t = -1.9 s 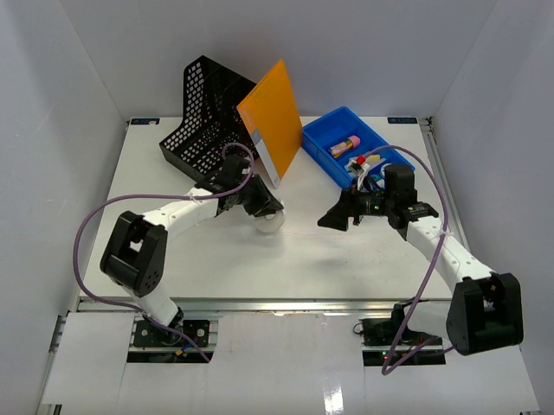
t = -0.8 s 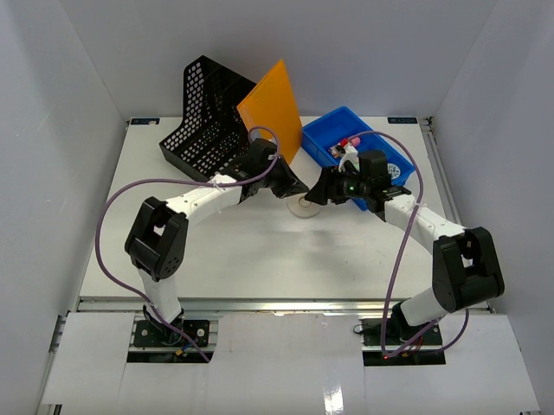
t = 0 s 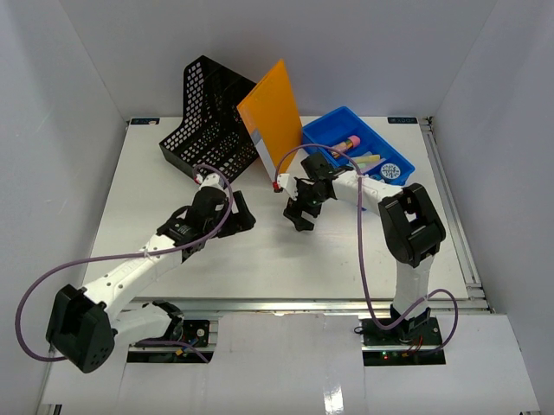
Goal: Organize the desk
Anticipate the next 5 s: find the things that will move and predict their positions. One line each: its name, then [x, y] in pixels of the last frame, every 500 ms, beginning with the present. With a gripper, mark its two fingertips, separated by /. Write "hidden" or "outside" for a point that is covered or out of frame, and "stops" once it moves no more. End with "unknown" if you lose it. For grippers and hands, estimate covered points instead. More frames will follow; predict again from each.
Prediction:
white tape roll: hidden hidden hidden hidden hidden [295, 227] [295, 230] [294, 236] [295, 236] [295, 232] [308, 182]
robot's left gripper: [229, 226]/[254, 219] [231, 230]/[255, 223] [243, 236]/[265, 228] [256, 237]/[275, 227] [273, 232]/[290, 221] [288, 222]/[296, 217] [295, 220]/[296, 219] [291, 230]/[293, 230] [293, 228]/[294, 229] [292, 225]/[294, 228] [273, 186]/[290, 204]
robot's right gripper: [297, 229]/[303, 207] [297, 216]/[302, 193] [297, 221]/[302, 201] [299, 216]/[300, 209] [299, 226]/[300, 220] [298, 235]/[298, 229] [297, 240]/[298, 224] [312, 226]/[311, 202] [302, 236]/[297, 211] [296, 225]/[296, 223] [307, 200]/[307, 197]

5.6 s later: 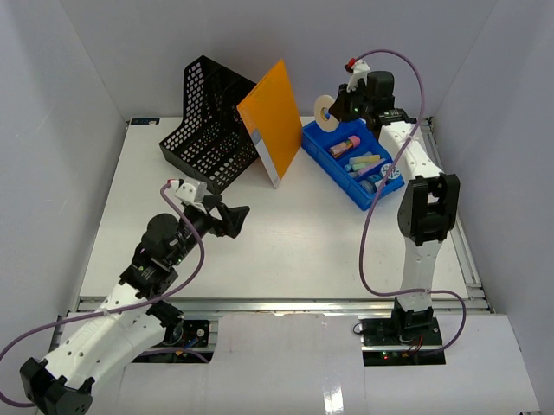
white tape roll: [326, 113] [336, 120] [333, 130] [332, 133] stops
orange folder: [271, 121] [271, 121] [271, 121] [271, 121] [271, 121] [271, 121] [272, 120] [274, 118] [254, 84] [215, 57] [193, 69]
robot's left gripper: [223, 196]/[248, 206] [220, 207]/[245, 212] [222, 207]/[247, 211] [235, 201]/[260, 205] [254, 168]/[279, 170] [251, 151]/[275, 151] [258, 142]/[269, 142] [268, 141]/[271, 142] [250, 111]/[254, 113] [207, 82]/[211, 83] [190, 102]/[194, 103]
robot's right gripper: [331, 109]/[333, 109] [348, 120]/[349, 121] [334, 119]/[343, 131] [336, 115]/[352, 125] [339, 194]/[352, 178] [338, 222]/[345, 198] [338, 224]/[345, 201] [342, 222]/[349, 199] stops

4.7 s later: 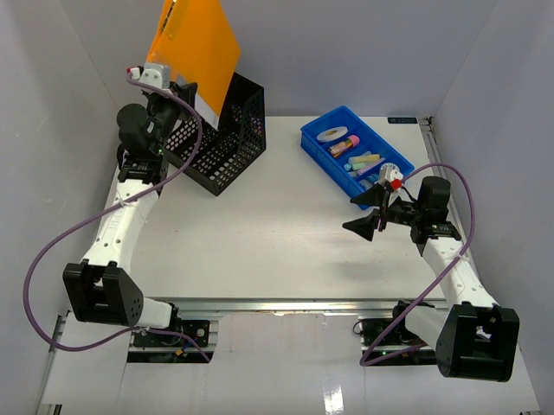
orange folder: [196, 54] [191, 82] [198, 98] [205, 102] [208, 104] [209, 104] [212, 106] [214, 109] [214, 112] [207, 109] [202, 99]
robot's left gripper: [191, 82]/[195, 83] [189, 116]/[193, 117] [188, 128]/[191, 130] [195, 129]/[197, 131] [197, 129]/[199, 131] [198, 126]/[201, 128] [201, 131]/[203, 134] [200, 132]/[203, 135] [201, 135]/[203, 138] [193, 139]/[196, 141] [187, 127]/[190, 130]

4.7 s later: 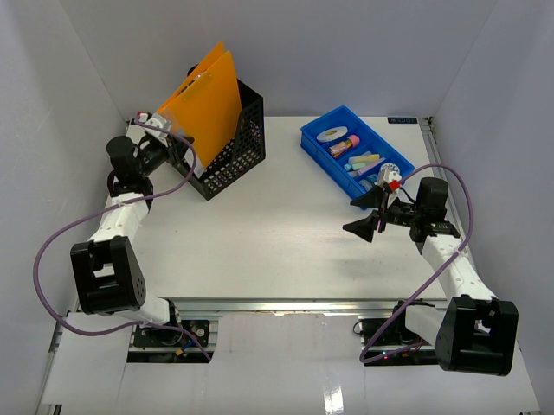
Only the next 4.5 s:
orange folder: [203, 107] [202, 94] [188, 64] [190, 64] [198, 83] [202, 102] [207, 115] [208, 121] [209, 126] [209, 127]
robot's left gripper: [190, 135]/[193, 138] [186, 125]/[189, 128] [167, 92]/[172, 95] [177, 97]/[180, 100] [182, 109]/[185, 111] [187, 126]/[189, 128] [192, 137]/[195, 139] [193, 144]/[203, 151] [164, 118]/[191, 126] [191, 185]/[211, 199]
robot's right gripper: [342, 225]/[350, 202] [342, 225]/[350, 202] [342, 225]/[350, 202] [342, 225]/[349, 203] [342, 225]/[349, 203] [343, 225]/[350, 203] [343, 226]/[350, 203] [343, 226]/[350, 204] [348, 223]/[358, 202] [368, 212]/[391, 198]

